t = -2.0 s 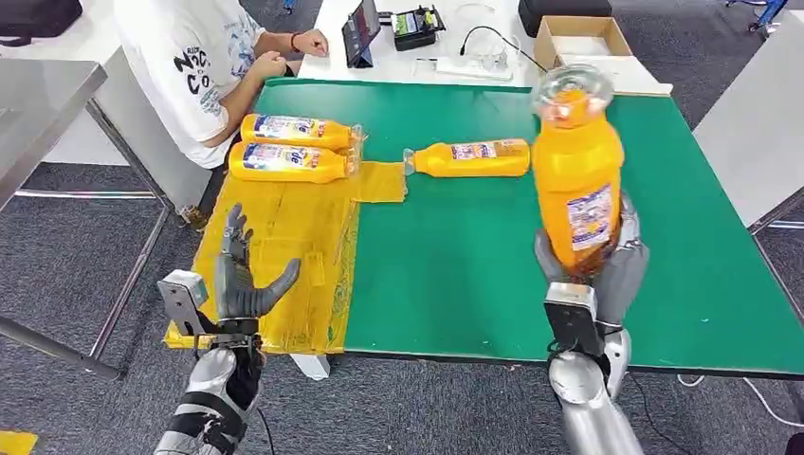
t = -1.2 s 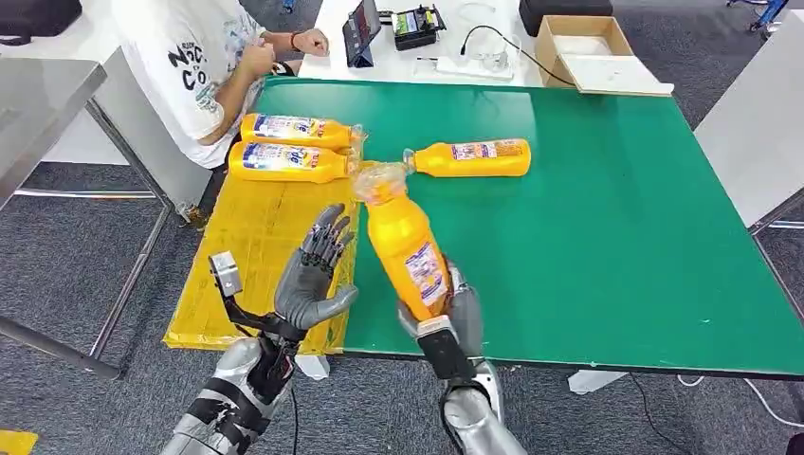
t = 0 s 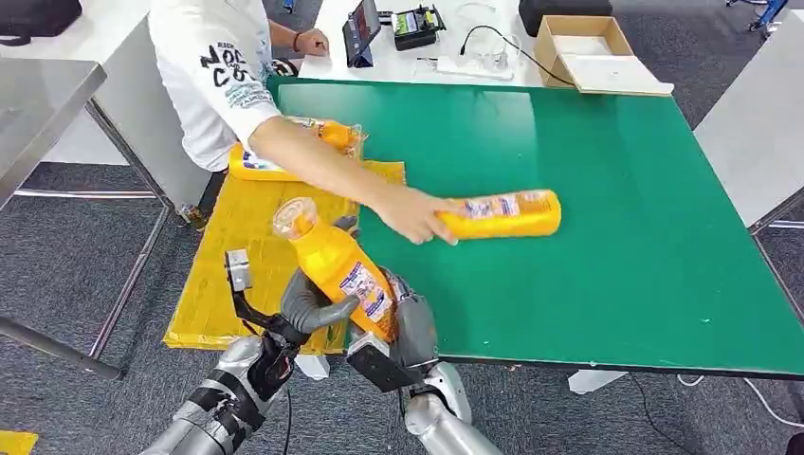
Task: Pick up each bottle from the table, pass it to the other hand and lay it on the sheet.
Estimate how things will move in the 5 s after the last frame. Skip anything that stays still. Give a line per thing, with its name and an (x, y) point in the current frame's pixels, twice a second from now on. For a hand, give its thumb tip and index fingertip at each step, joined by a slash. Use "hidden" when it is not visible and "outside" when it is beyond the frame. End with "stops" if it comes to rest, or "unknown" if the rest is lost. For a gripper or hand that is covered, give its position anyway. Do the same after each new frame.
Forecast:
orange juice bottle: (339, 270) (331, 276) (329, 275) (328, 276) (316, 251) (246, 174) (243, 194) (258, 233) (262, 245) (264, 252) (267, 258)
orange juice bottle: (492, 215) (483, 298) stops
left robot hand: (357, 299)/(353, 219) (354, 295)/(351, 222) (349, 288)/(350, 236) (348, 287)/(343, 236) (342, 264)/(321, 219) (280, 183)/(227, 154) (279, 206)/(263, 158) (282, 250)/(289, 208) (288, 260)/(296, 221) (305, 263)/(310, 220) (302, 250)/(294, 206)
right robot hand: (356, 324)/(383, 270) (350, 329)/(375, 274) (347, 329)/(371, 271) (345, 329)/(369, 270) (351, 319)/(380, 253) (396, 275)/(428, 205) (467, 271)/(497, 178) (465, 281)/(512, 171) (463, 281)/(509, 172) (460, 280)/(500, 170) (448, 276)/(487, 172)
human hand on the left: (461, 207)/(457, 241) (439, 245)/(438, 269) (359, 67)/(374, 77) (261, 26)/(269, 36) (253, 5)/(264, 9) (254, 13)/(265, 21) (256, 16)/(268, 23) (258, 17)/(269, 25) (258, 21)/(269, 28) (255, 18)/(266, 27) (245, 48)/(255, 59)

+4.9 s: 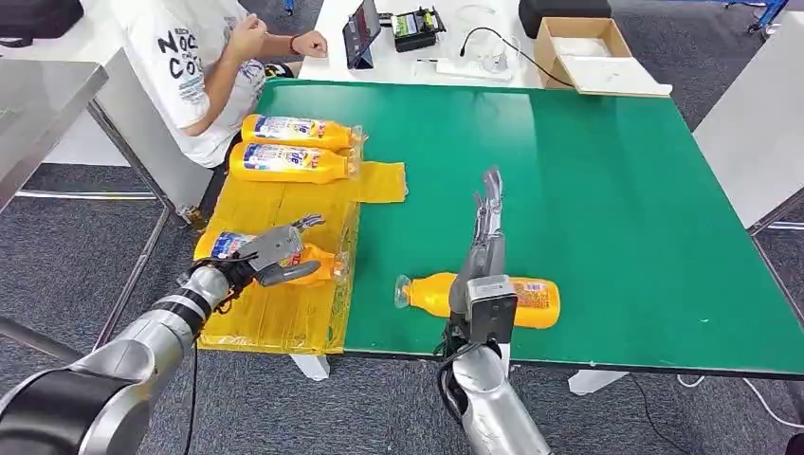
orange juice bottle: (266, 258) (269, 259) (270, 246) (284, 194) stops
orange juice bottle: (482, 299) (482, 299) (482, 299) (482, 299) (485, 289) (495, 284) (491, 266) (478, 239) (486, 210) (523, 204) (477, 233)
left robot hand: (318, 265)/(322, 219) (240, 191)/(185, 153) (234, 221)/(148, 178) (268, 239)/(193, 186) (286, 253)/(220, 199) (290, 257)/(225, 206) (293, 258)/(230, 208) (296, 257)/(233, 208) (302, 254)/(240, 204) (324, 257)/(283, 192) (345, 277)/(332, 196)
right robot hand: (457, 279)/(492, 168) (413, 265)/(464, 187) (451, 299)/(476, 221) (470, 309)/(477, 239) (484, 309)/(491, 245) (503, 309)/(502, 243) (505, 298)/(504, 233) (494, 279)/(500, 216) (494, 256)/(519, 198) (503, 245)/(561, 199) (459, 271)/(511, 229)
human hand on the left: (253, 16)/(264, 26) (215, 172)/(219, 187) (230, 210)/(214, 230) (230, 177)/(215, 199) (245, 0)/(256, 3) outside outside outside (255, 30)/(263, 43) stops

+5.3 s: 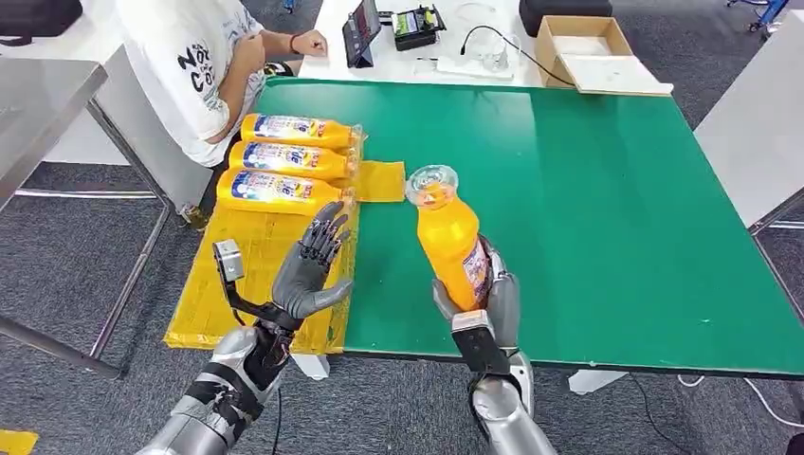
orange juice bottle: (452, 243) (404, 252) (363, 263) (351, 276) (346, 280) (344, 264) (301, 222) (278, 193) (271, 224) (260, 249) (263, 258)
left robot hand: (349, 284)/(338, 202) (360, 292)/(354, 211) (369, 299)/(367, 218) (367, 301)/(366, 223) (368, 299)/(363, 237) (369, 274)/(337, 231) (334, 225)/(273, 197) (307, 206)/(271, 165) (295, 243)/(303, 195) (291, 270)/(302, 230) (303, 285)/(313, 235)
right robot hand: (436, 283)/(484, 238) (401, 299)/(436, 246) (370, 313)/(395, 255) (356, 322)/(381, 268) (350, 326)/(376, 272) (347, 319)/(380, 255) (367, 296)/(402, 225) (436, 271)/(470, 193) (469, 267)/(518, 179) (429, 251)/(517, 172) (411, 244)/(507, 170)

